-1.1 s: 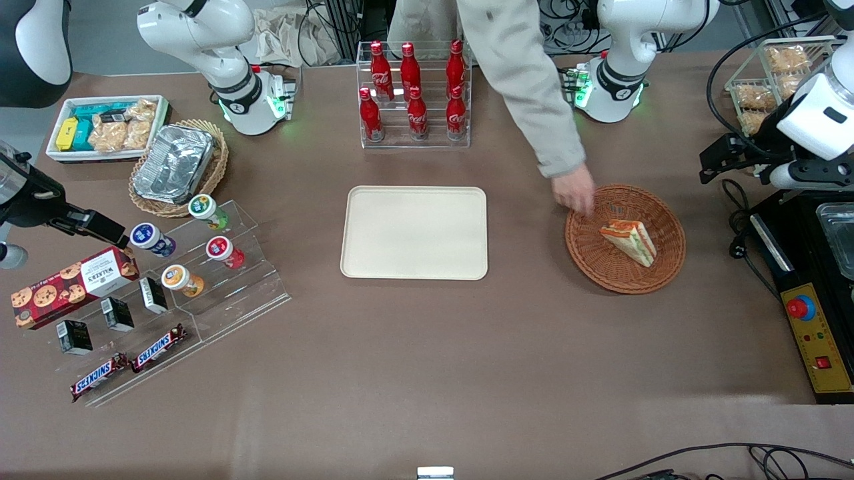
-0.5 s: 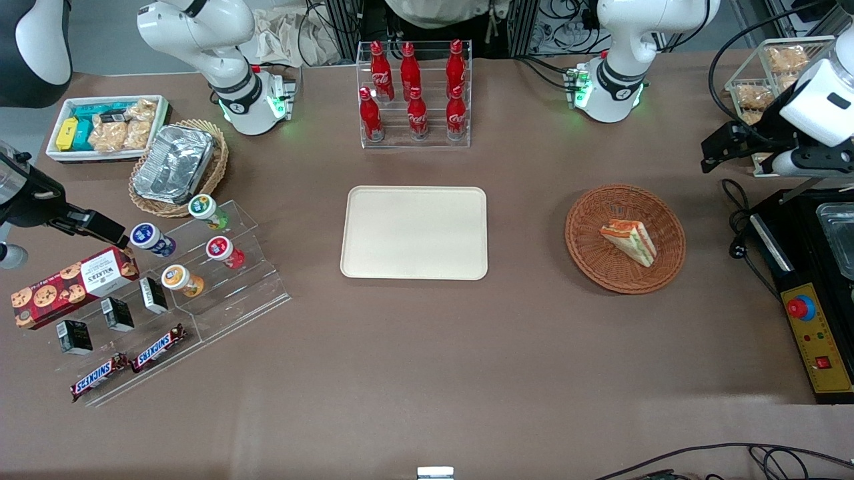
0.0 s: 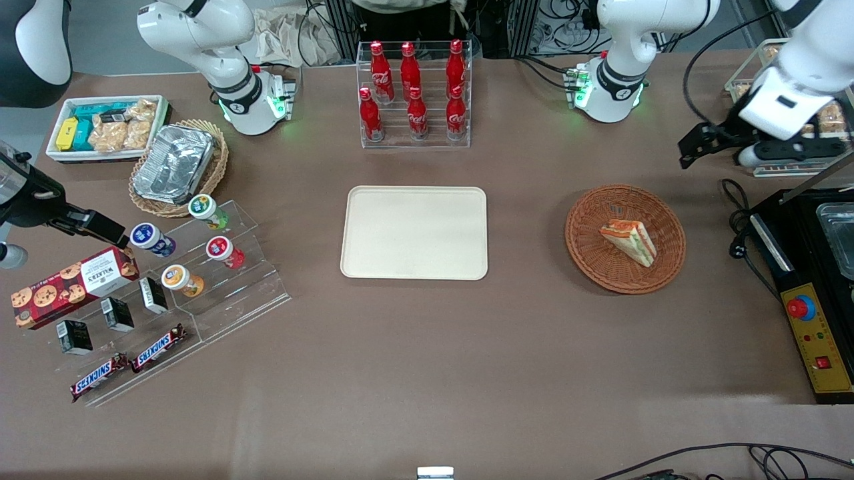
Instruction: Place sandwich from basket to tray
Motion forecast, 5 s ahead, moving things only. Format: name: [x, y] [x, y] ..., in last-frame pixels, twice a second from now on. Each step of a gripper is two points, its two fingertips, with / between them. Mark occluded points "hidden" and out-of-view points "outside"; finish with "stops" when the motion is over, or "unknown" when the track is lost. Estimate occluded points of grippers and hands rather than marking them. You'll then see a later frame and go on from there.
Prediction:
wrapped triangular sandwich: [631, 240] [631, 240] [631, 240] [631, 240] [631, 240] [631, 240] [631, 240] [631, 240] [631, 240] [632, 239] [661, 217]
gripper: [682, 166]/[729, 163] [656, 189]/[693, 179] [645, 216]/[674, 199] [635, 236]/[659, 215] [628, 243]/[649, 220] [632, 245]/[654, 221] [630, 244]/[651, 220] [627, 246]/[646, 223] [618, 248]/[636, 227] [627, 239]/[632, 232] [655, 215]/[662, 209]

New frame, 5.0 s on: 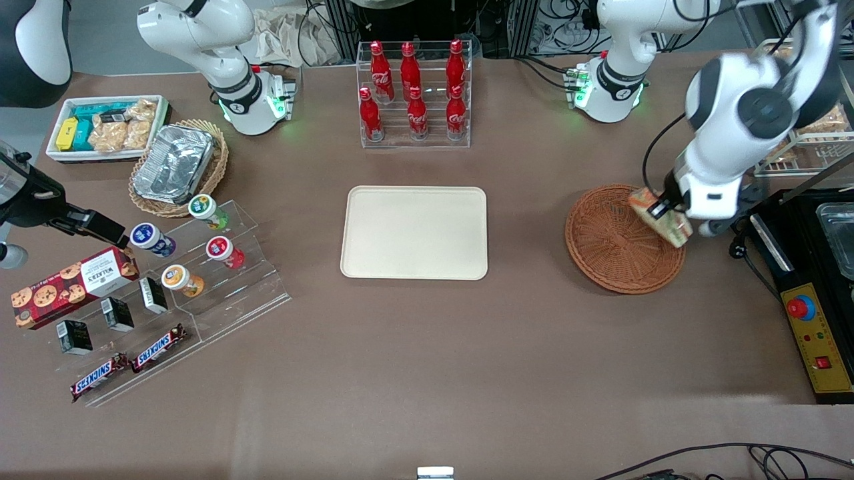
wrapped triangular sandwich: [663, 216] [683, 184] [642, 182] [572, 199] [503, 216] [472, 223] [467, 231] stops
gripper: [658, 212]/[665, 206] [689, 171]/[699, 166] [612, 150]/[623, 149] [511, 183]/[521, 181] [481, 204]/[489, 203] [458, 206]/[466, 205] [456, 214]/[463, 214] [455, 219]/[463, 220] [457, 225]/[487, 223] [484, 225]/[524, 218] [540, 215]/[588, 207]

